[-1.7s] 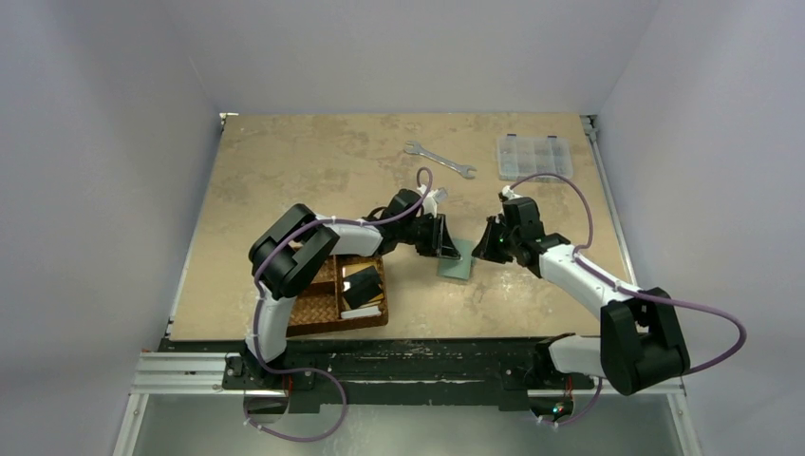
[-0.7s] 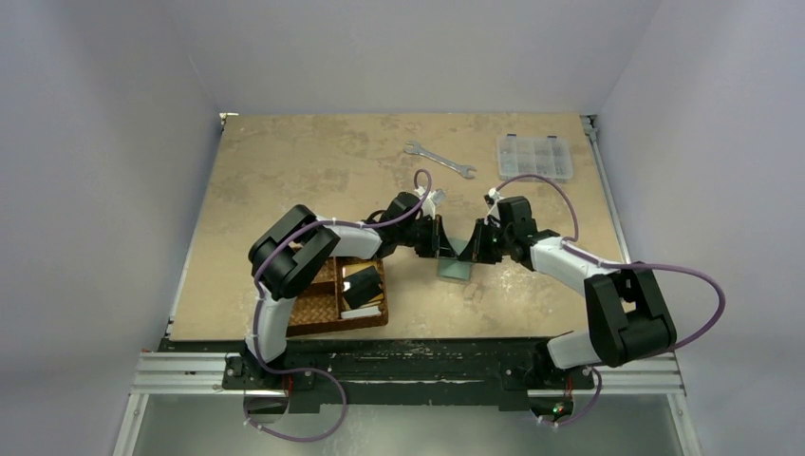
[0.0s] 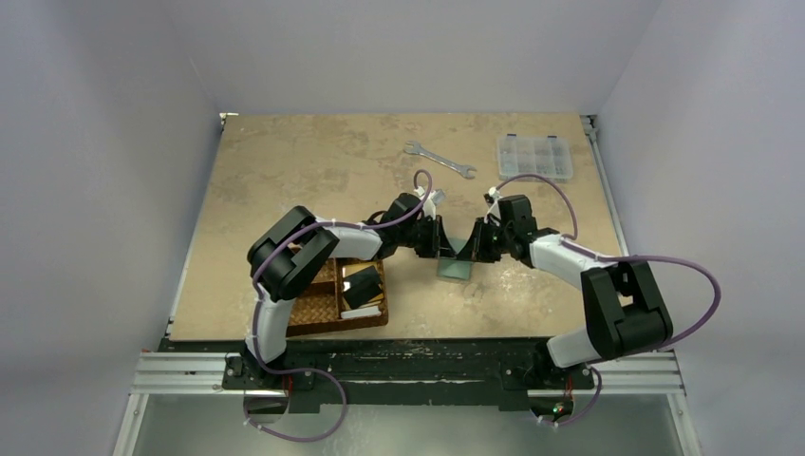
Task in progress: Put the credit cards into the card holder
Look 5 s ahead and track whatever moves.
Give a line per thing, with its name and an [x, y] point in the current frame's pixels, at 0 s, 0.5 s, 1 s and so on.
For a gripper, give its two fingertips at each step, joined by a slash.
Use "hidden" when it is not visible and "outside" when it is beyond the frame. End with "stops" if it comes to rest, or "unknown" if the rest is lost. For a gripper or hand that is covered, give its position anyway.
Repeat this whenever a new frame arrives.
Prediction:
robot's right gripper: [458, 257]/[458, 257] [455, 256]/[455, 256] [456, 257]/[456, 257] [465, 250]/[465, 250] [469, 256]/[484, 259] [464, 245]/[475, 245] [463, 251]/[473, 251] [470, 252]/[472, 252] [469, 252]/[469, 252] stops

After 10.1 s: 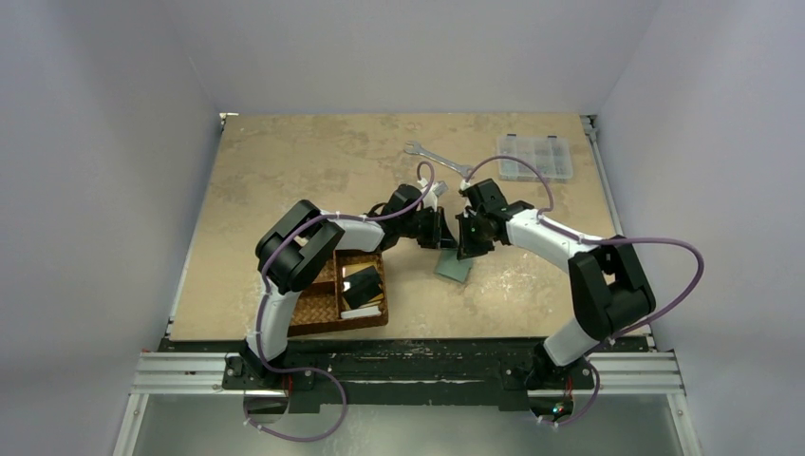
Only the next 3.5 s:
robot's left gripper: [458, 248]/[458, 248] [458, 248]/[458, 248] [458, 248]/[458, 248] [458, 248]/[458, 248] [458, 249]/[458, 249] [455, 202]/[460, 203] [369, 145]/[396, 157] [234, 144]/[272, 156]
robot's right gripper: [459, 256]/[459, 256] [454, 258]/[454, 258] [452, 259]/[452, 259] [453, 262]/[453, 262] [452, 265]/[452, 265] [445, 256]/[452, 261] [507, 183]/[543, 184] [617, 183]/[661, 187]

